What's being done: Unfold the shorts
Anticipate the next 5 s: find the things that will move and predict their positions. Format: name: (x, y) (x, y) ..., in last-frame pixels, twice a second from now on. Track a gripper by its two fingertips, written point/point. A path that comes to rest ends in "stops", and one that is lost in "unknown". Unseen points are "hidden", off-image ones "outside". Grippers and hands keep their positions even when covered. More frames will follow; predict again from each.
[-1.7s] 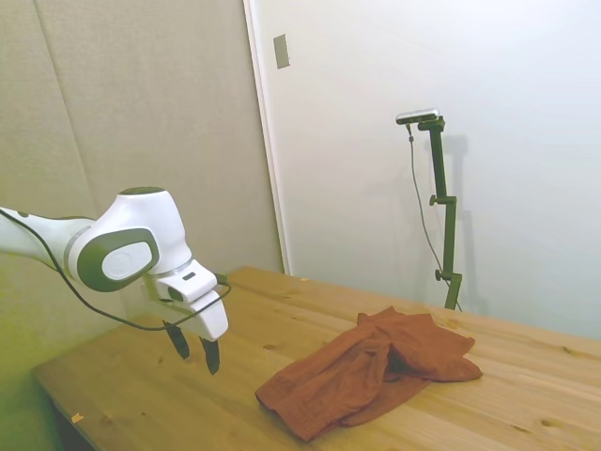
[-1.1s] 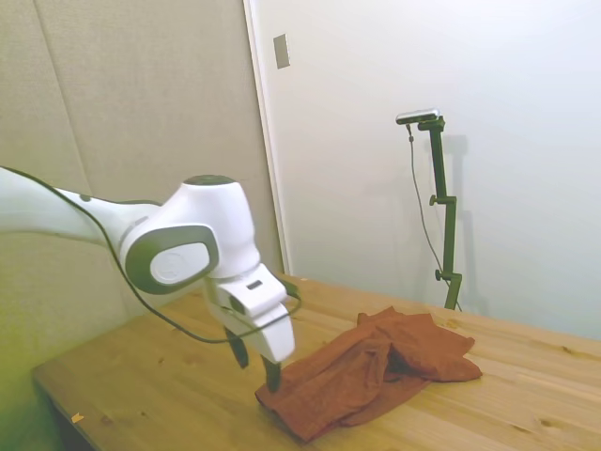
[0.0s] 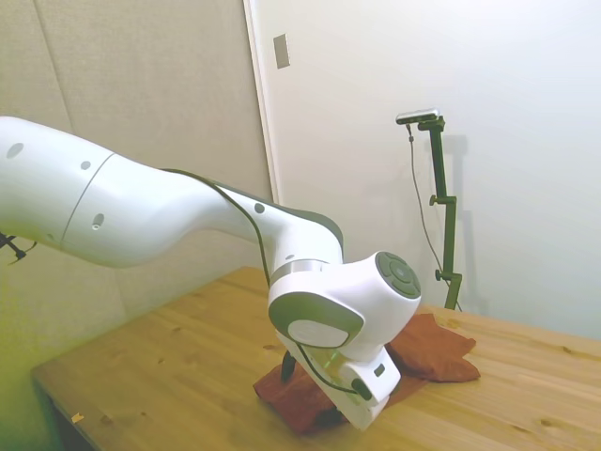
rust-red shorts: (364, 367) (364, 367) (363, 366) (363, 365) (363, 365) (359, 365) (354, 364) stops
gripper: (318, 420)/(287, 382) (316, 420)/(286, 383) (314, 419)/(291, 391) (308, 415)/(300, 405) (305, 411)/(305, 410) (285, 358)/(285, 358) (268, 330)/(268, 330) (263, 327)/(263, 327) (258, 322)/(247, 315) (272, 309)/(252, 295) (297, 291)/(270, 277)

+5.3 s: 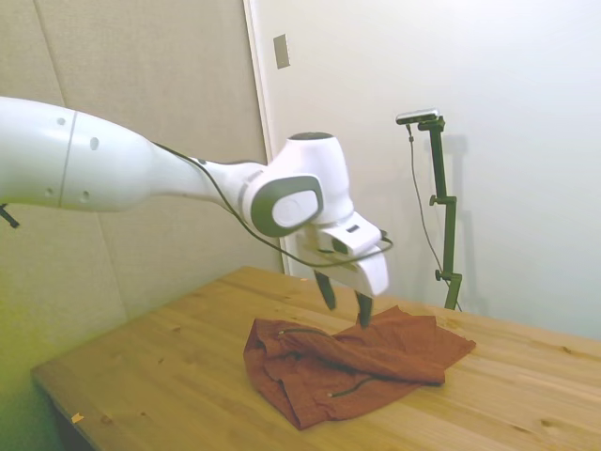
gripper: (352, 315)/(323, 299) (428, 365)/(408, 338) (433, 378)/(416, 350) (430, 379)/(417, 358) (428, 379)/(422, 368) (425, 371)/(423, 368) (380, 307)/(380, 307) (355, 274)/(355, 274) (322, 268)/(322, 268) (298, 266)/(298, 266) (293, 264)/(286, 257)

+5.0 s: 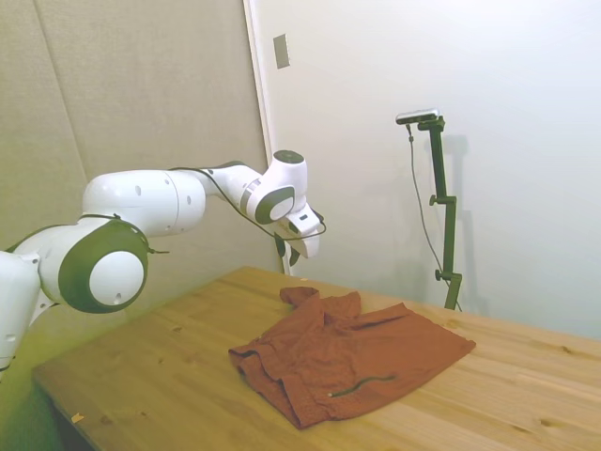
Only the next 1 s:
gripper: (293, 264)/(286, 257) (301, 267)/(285, 260) (264, 265)/(240, 259)

